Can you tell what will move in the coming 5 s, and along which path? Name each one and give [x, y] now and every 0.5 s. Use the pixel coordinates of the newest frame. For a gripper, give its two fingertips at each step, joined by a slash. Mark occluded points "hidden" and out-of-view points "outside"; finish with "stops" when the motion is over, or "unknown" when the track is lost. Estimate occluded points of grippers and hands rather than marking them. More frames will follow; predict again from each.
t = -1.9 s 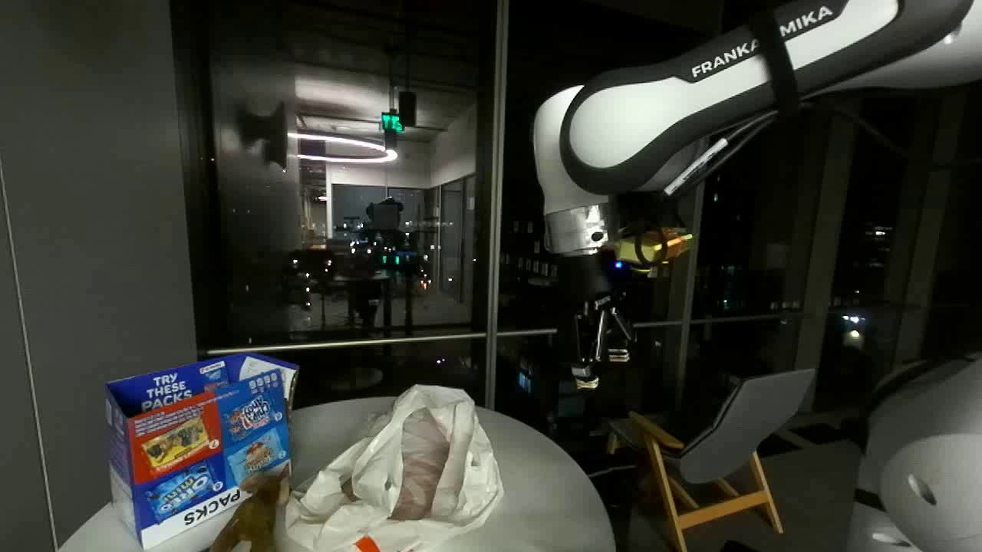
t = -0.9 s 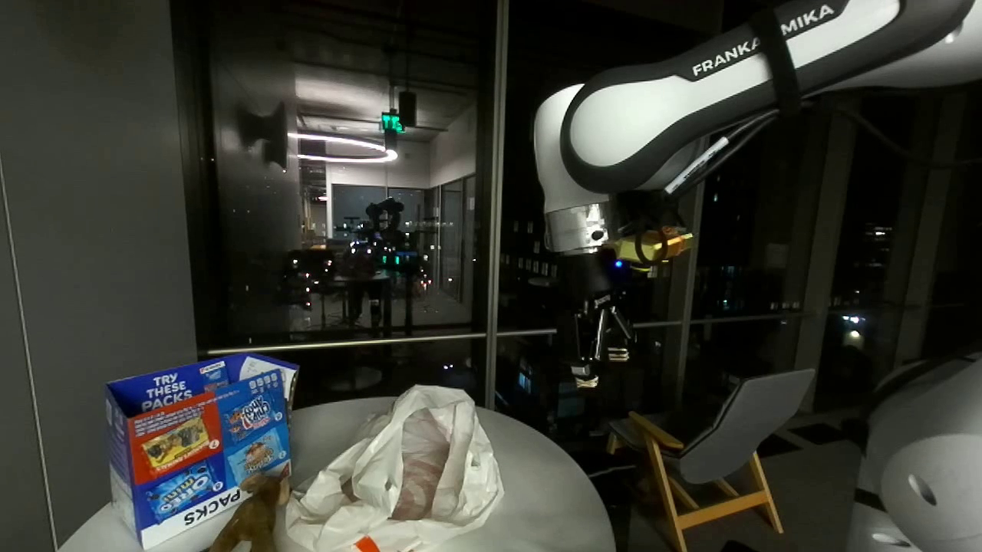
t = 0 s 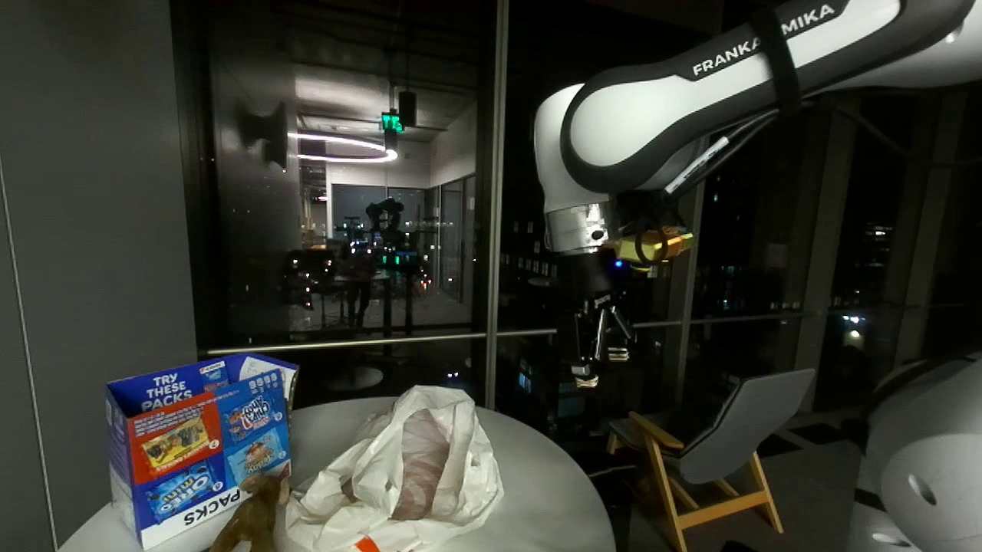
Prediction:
gripper: [618, 364]/[590, 390] [611, 365]/[587, 394] [540, 371]/[528, 399] [455, 389]/[448, 414] [426, 398]/[418, 422] [369, 439]/[373, 466] [301, 507]/[320, 531] [290, 527]/[317, 546] outside outside outside

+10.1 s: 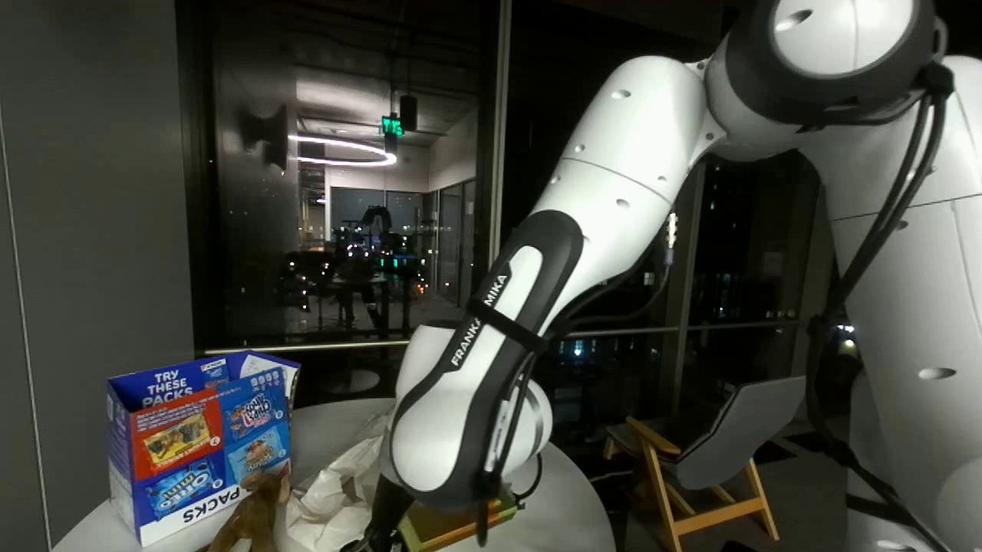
carrot plush toy with green leaves: hidden [443, 529] [466, 439] [432, 495] [439, 486] [432, 480] [426, 474] [419, 471] [414, 478] hidden hidden
gripper: outside [449, 521]/[442, 523] [476, 395]/[470, 397] [436, 441]/[431, 444] [446, 436]/[441, 439] [444, 420]/[439, 423] [421, 421]/[416, 425] [429, 425]/[403, 444] [439, 476]/[393, 503] [435, 527]/outside [422, 533]/outside

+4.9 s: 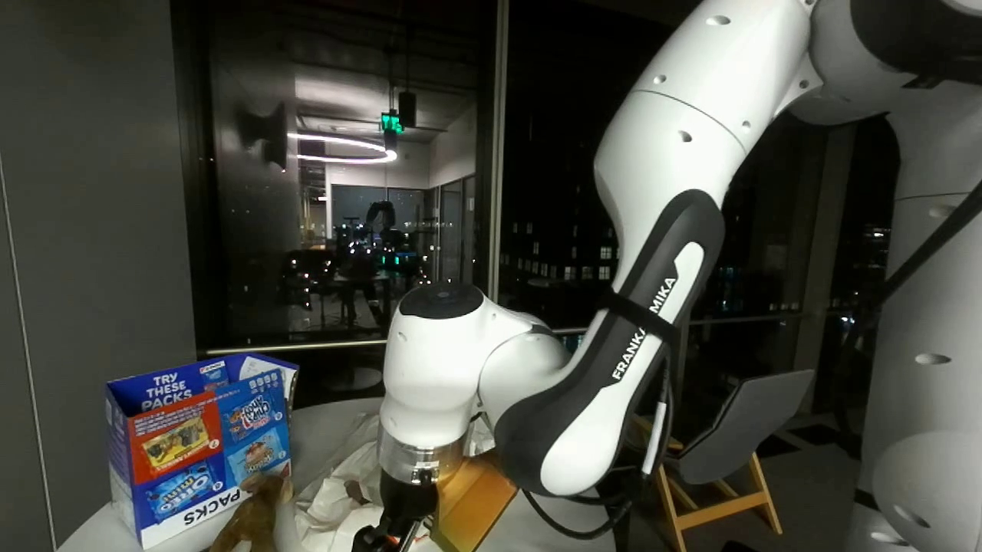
brown plush animal: [253, 517] [253, 517] [253, 517] [253, 517] [253, 517] [253, 517] [250, 521] [240, 527] [218, 533] [196, 537] hidden
gripper: [426, 528]/outside [384, 542]/outside [325, 495]/[299, 550] [276, 445]/[244, 486] [266, 460]/[230, 493] [264, 486]/[226, 515] [256, 509]/[223, 534] [234, 521]/[222, 530] [206, 536]/[197, 542] [197, 536]/[185, 545] [240, 538]/[226, 549]

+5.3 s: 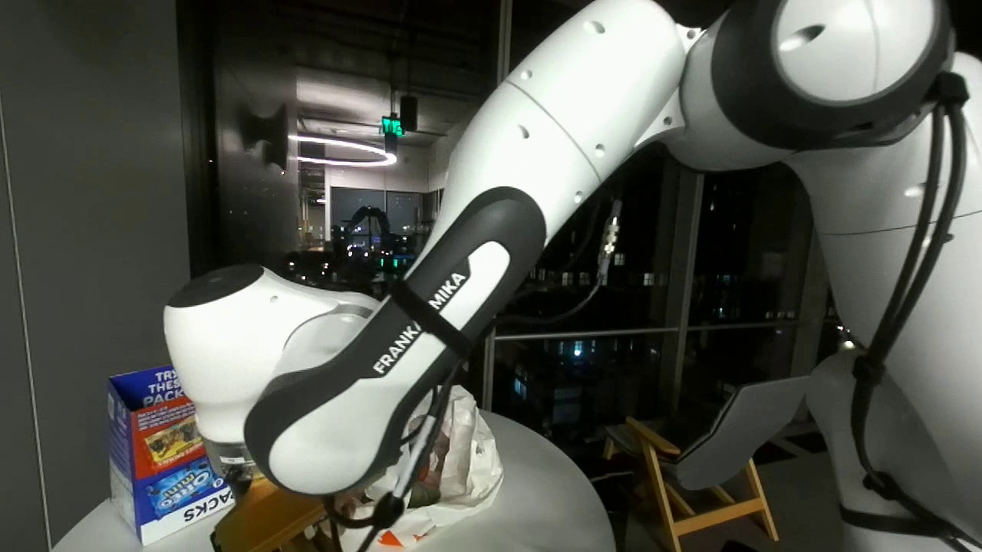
brown plush animal: hidden hidden [488, 470] [445, 449] [415, 463] [407, 488] [404, 524] [420, 517] [437, 495] [445, 485] [439, 487]
gripper: [304, 547]/outside [447, 527]/[435, 534] [501, 429]/[492, 434] [432, 413]/[424, 419] [421, 425]/[413, 430] [388, 458]/[380, 464] [402, 489]/[393, 496] [423, 481]/[414, 488] [440, 463]/[430, 469] [447, 460]/[439, 466] [433, 455]/[427, 463]

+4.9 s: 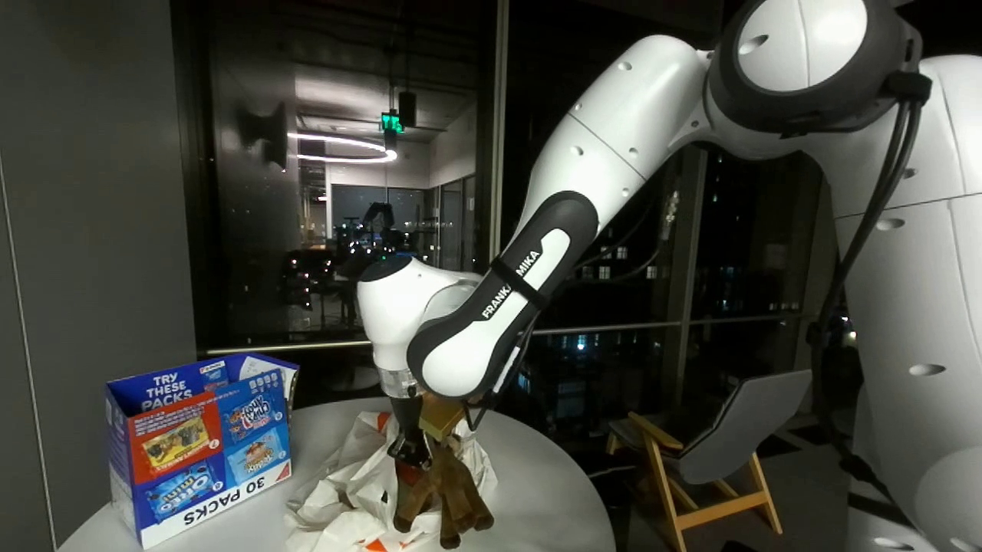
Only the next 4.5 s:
brown plush animal: [440, 489] [434, 481] [431, 477] [432, 473] [423, 458] [420, 456] [425, 460] stops
gripper: [437, 460]/[430, 468] [419, 447]/[413, 455] [424, 453]/[418, 460] [426, 450]/[423, 455] [409, 429]/[406, 433] [413, 432]/[410, 437] [418, 442]/[414, 448] [412, 436]/[393, 463] [415, 449]/[381, 485] [428, 462]/[389, 507]

